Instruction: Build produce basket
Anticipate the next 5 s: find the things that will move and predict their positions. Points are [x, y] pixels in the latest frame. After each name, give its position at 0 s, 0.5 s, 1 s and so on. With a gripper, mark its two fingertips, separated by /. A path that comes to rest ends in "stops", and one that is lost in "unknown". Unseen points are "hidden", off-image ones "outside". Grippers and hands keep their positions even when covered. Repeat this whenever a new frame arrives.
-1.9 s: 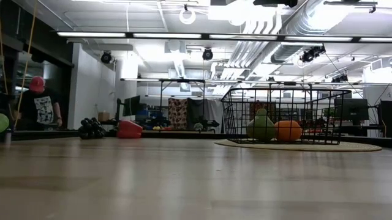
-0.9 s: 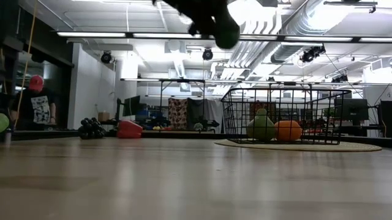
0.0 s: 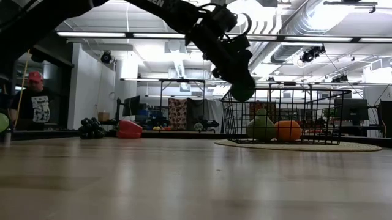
green lime: [243, 90] [241, 91] [238, 98] [240, 119] [238, 124] [236, 128] stops
robot's left gripper: [244, 87]/[252, 87] [242, 87]/[251, 87] [241, 95]/[248, 97] [240, 100]/[248, 104] [232, 78]/[241, 82] outside outside outside outside stops

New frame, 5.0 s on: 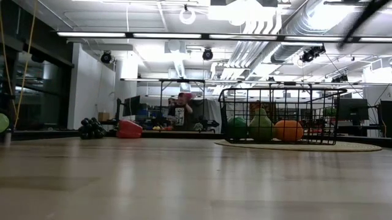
pinkish-red peach: hidden hidden hidden hidden [294, 43] [207, 24] [204, 8] [205, 5] [233, 37] [263, 70] [281, 91]
robot's right gripper: outside outside outside outside [253, 30]/[259, 41] [205, 17]/[210, 36] outside/[208, 9] outside/[210, 12] [224, 27]/[234, 38] [272, 82]/[288, 84] [292, 115]/[314, 117]

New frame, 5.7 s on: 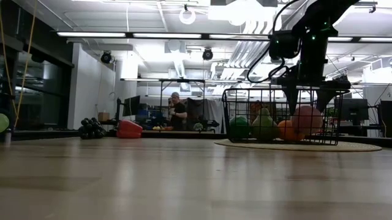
pinkish-red peach: [307, 120] [298, 126] stops
red bell pepper: [129, 130] [129, 130] [129, 130] [129, 130] [129, 130] [129, 130] [129, 130] [129, 130] [129, 130] [130, 130] [136, 121]
robot's left gripper: outside outside outside outside outside outside outside [134, 64]/[151, 60] [120, 115]/[135, 119] [124, 128]/[135, 133] [128, 128]/[133, 132]
robot's right gripper: [292, 116]/[315, 118] [289, 115]/[319, 118] [265, 79]/[288, 85] [266, 31]/[282, 44] outside/[276, 17] outside outside outside/[261, 2] outside/[266, 12] outside/[266, 12] outside/[268, 14]

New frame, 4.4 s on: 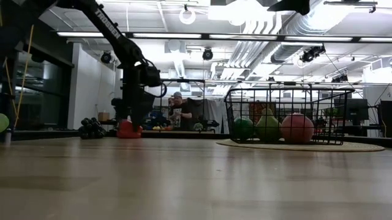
red bell pepper: [129, 130] [132, 130] [155, 88] [170, 24] [179, 2] hidden [181, 1] [189, 16] [193, 24] [198, 30] [225, 54]
robot's left gripper: [124, 126]/[135, 131] [126, 128]/[133, 133] [152, 91]/[159, 90] [173, 27]/[178, 14] outside outside [185, 4]/outside [194, 30]/[198, 11] [195, 36]/[200, 19] [193, 35]/[197, 14] [167, 4]/outside
robot's right gripper: outside/[266, 12] outside/[268, 14] outside/[269, 17] outside/[267, 15] outside/[264, 18] outside/[259, 12] outside outside/[203, 17] [195, 7]/[200, 27] [199, 10]/[202, 23] [243, 16]/[246, 24]

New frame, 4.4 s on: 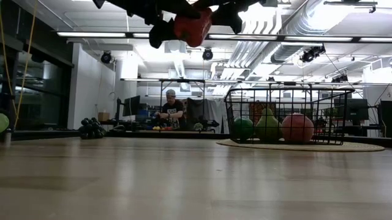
pinkish-red peach: [297, 128] [297, 128] [297, 128] [298, 128] [311, 128] [321, 127] [325, 128] stops
red bell pepper: [193, 25] [220, 49] [247, 73] [267, 98] [283, 116] [291, 119] [293, 120] [298, 125] stops
robot's left gripper: [195, 37]/[199, 18] [175, 12]/outside outside outside outside outside outside outside outside stops
robot's right gripper: [196, 10]/[199, 23] [232, 15]/[235, 24] [266, 38]/[269, 43] [260, 86]/[263, 90] [282, 108]/[285, 109] [285, 109]/[287, 109] [286, 109]/[288, 109] [291, 109]/[294, 108] [277, 42]/[283, 56] outside/[277, 19] outside/[275, 13]

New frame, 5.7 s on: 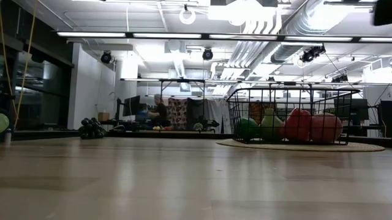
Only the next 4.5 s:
dark reddish sweet potato: hidden hidden hidden hidden hidden hidden [208, 8] [212, 5] [216, 3] [219, 1]
robot's right gripper: outside outside outside outside outside [265, 69]/[266, 74] outside outside stops

